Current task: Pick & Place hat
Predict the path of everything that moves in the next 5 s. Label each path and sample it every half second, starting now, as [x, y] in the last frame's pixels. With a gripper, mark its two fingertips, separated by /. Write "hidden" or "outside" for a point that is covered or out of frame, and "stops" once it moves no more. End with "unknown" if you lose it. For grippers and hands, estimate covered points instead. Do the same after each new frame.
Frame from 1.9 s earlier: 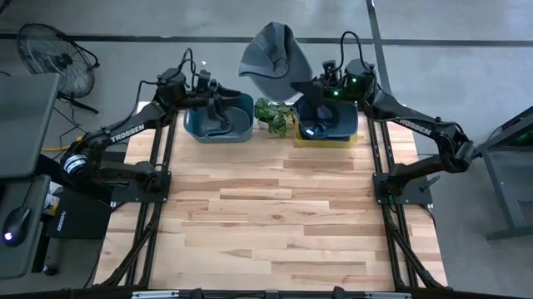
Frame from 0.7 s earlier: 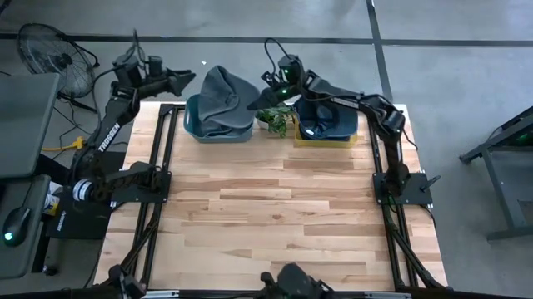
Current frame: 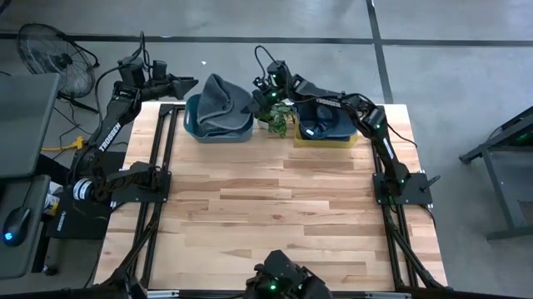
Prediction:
gray baseball cap: [225, 104] [227, 104] [227, 110] [227, 114] [233, 112] stops
robot's left gripper: [193, 78]/[198, 80] [194, 81]/[198, 83] [194, 81]/[198, 83] [194, 83]/[199, 84] [195, 86]/[199, 87] [210, 100]/[214, 102] [213, 108]/[218, 115] [218, 117]/[221, 127] [219, 118]/[222, 132] stops
robot's right gripper: [242, 111]/[242, 111] [241, 108]/[242, 109] [241, 107]/[242, 108] [241, 103]/[243, 105] [248, 93]/[249, 93] [263, 93]/[265, 91] [292, 102]/[295, 97] [298, 110]/[302, 103] [301, 116]/[305, 108] stops

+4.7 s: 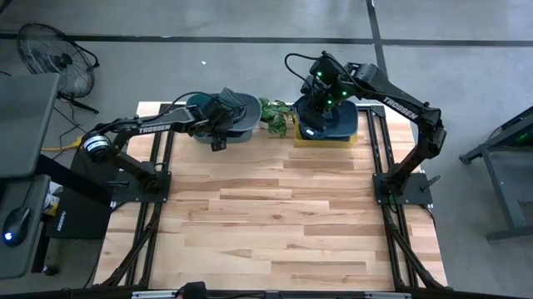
gray baseball cap: [236, 111] [232, 110] [229, 109] [227, 110] [225, 113] stops
robot's left gripper: [223, 120]/[226, 135] [221, 123]/[222, 127] [213, 115]/[213, 115] [197, 115]/[197, 115] [208, 126]/[208, 127] [212, 123]/[215, 130] [218, 118]/[223, 131] [230, 128]/[236, 139] [227, 134]/[233, 142] [231, 145]/[238, 152] [228, 142]/[236, 146]
robot's right gripper: [302, 117]/[306, 109] [303, 118]/[306, 109] [304, 116]/[308, 107] [304, 116]/[308, 107] [303, 115]/[307, 107] [304, 116]/[308, 107] [307, 117]/[311, 108] [311, 132]/[314, 124] [322, 146]/[324, 140] [323, 161]/[322, 156] [328, 171]/[326, 165]

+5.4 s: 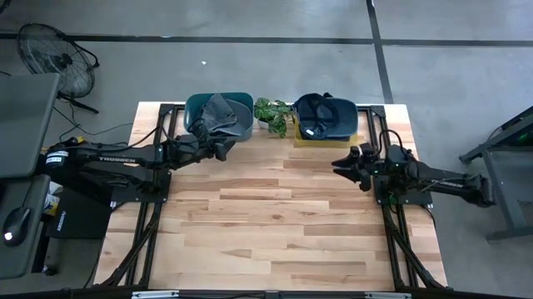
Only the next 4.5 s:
robot's left gripper: [227, 138]/[235, 141] [226, 141]/[235, 145] [223, 153]/[227, 159] [214, 154]/[214, 163] [212, 158]/[213, 169] stops

